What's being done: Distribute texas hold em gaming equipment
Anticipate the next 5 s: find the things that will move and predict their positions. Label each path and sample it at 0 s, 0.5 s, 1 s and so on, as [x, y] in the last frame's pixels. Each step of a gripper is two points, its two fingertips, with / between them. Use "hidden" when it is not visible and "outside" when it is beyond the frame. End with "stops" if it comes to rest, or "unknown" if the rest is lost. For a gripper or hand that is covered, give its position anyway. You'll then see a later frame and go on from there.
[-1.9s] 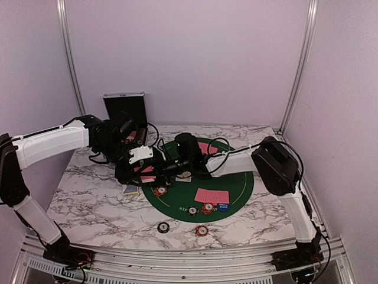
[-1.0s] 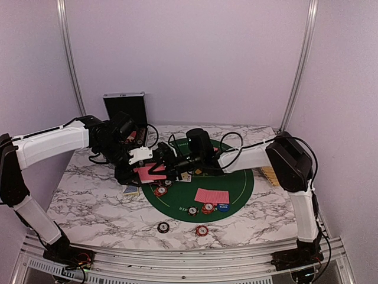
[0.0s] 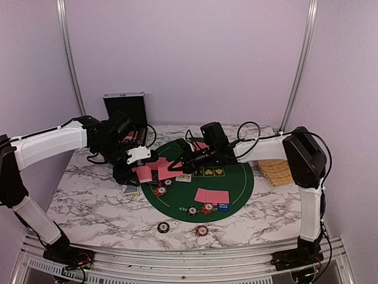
red-backed card deck: [142, 175] [140, 175] [136, 175] [135, 174] [135, 174] [135, 174] [135, 174] [136, 172] [136, 170] stops
red-backed face card: [170, 170] [184, 155] hidden hidden hidden hidden [189, 170] stops
red-backed number card: [142, 173] [139, 173] [136, 173] [135, 173] [135, 173] [135, 173] [135, 172] [135, 171] [136, 169] stops
robot's right gripper: [169, 169]/[169, 169] [189, 153]/[189, 153] [192, 147]/[192, 147] [190, 161]/[190, 160] [186, 173]/[189, 168] [182, 177]/[190, 165] [185, 148]/[204, 136] [166, 142]/[183, 142] [159, 155]/[171, 164] [147, 165]/[158, 177] [140, 163]/[149, 175]

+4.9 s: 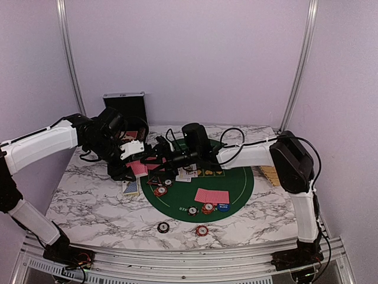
red-backed number card: [136, 167] [138, 166] [138, 165] [139, 166] [142, 166] [145, 166] [148, 165] [154, 164] [166, 158] [182, 151] [198, 149]
robot's right gripper: [141, 162]/[150, 174] [134, 164]/[142, 177] [129, 168]/[136, 180] [131, 169]/[138, 180] [136, 168]/[141, 176] [141, 168]/[144, 174] [145, 167]/[147, 170] [155, 168]/[155, 169] [168, 158]/[168, 158] [181, 148]/[181, 148] [198, 151]/[198, 151]

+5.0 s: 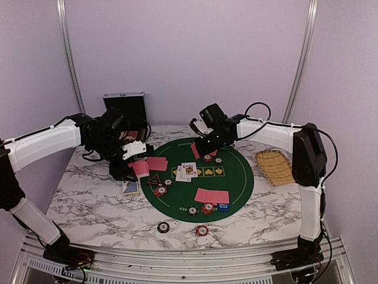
red-backed number card: [198, 149] hidden hidden hidden hidden hidden hidden [193, 168] stops
robot's right gripper: [198, 151]/[198, 151] [194, 152]/[194, 152] [194, 161]/[194, 161] [192, 169]/[193, 166] [190, 173]/[193, 165] [186, 166]/[194, 156] [168, 141]/[181, 141] [156, 157]/[164, 165] [146, 164]/[154, 172] [140, 162]/[147, 171] [139, 161]/[145, 171]

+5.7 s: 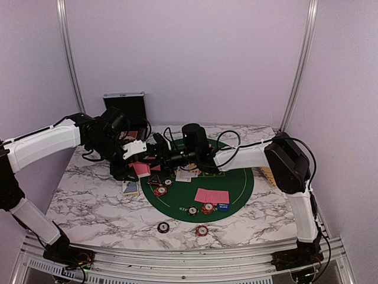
red-backed card deck: [140, 169] [142, 166] [145, 163] [146, 162] [148, 163] [149, 163] [149, 165] [148, 167] [146, 167] stops
red-backed playing card: [139, 168] [142, 165] [144, 162] [146, 161] [147, 162] [149, 162] [150, 164] stops
robot's left gripper: [135, 166]/[137, 180] [136, 166]/[137, 180] [141, 160]/[143, 174] [142, 161]/[145, 174] [143, 161]/[145, 174] [143, 162]/[146, 174] [145, 163]/[147, 176] [143, 164]/[145, 177] [141, 165]/[144, 179] stops
robot's right gripper: [139, 161]/[145, 171] [139, 160]/[145, 170] [136, 165]/[141, 174] [133, 166]/[139, 173] [134, 167]/[140, 174] [136, 168]/[141, 174] [141, 168]/[145, 174] [145, 167]/[149, 173] [148, 168]/[152, 174] [154, 164]/[156, 168] [158, 164]/[159, 165]

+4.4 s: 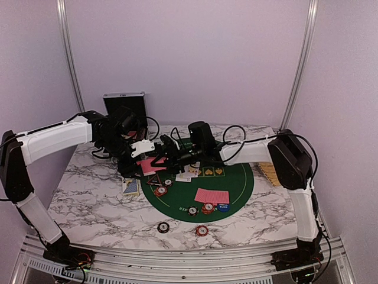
red-backed playing card: [154, 165] [152, 166] [151, 167] [151, 168] [158, 167] [172, 165] [187, 163] [196, 165] [198, 170] [199, 172] [200, 173]
robot's right gripper: [152, 165]/[155, 170] [157, 164]/[157, 166] [169, 164]/[169, 165] [174, 158]/[177, 163] [158, 167]/[161, 171] [161, 167]/[161, 167] [192, 162]/[192, 162] [203, 166]/[203, 166] [204, 171]/[204, 171] [206, 174]/[207, 175] [206, 166]/[214, 171]

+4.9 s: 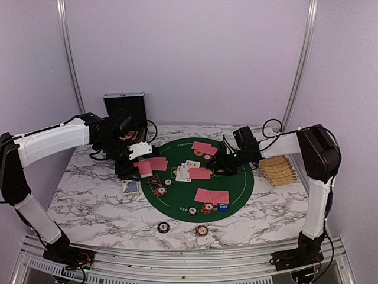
red-backed playing card: [143, 167] [143, 167] [144, 168] [147, 168] [149, 168] [151, 169] [151, 168] [151, 168] [151, 168] [152, 168] [156, 168]
robot's right gripper: [206, 167]/[214, 172] [169, 159]/[178, 167] [153, 161]/[160, 171] [144, 166]/[150, 176] [142, 168]/[148, 178] [151, 168]/[154, 173] [157, 165]/[158, 167] [162, 166]/[164, 171] [166, 160]/[169, 167] [158, 164]/[160, 169] [160, 166]/[160, 166]

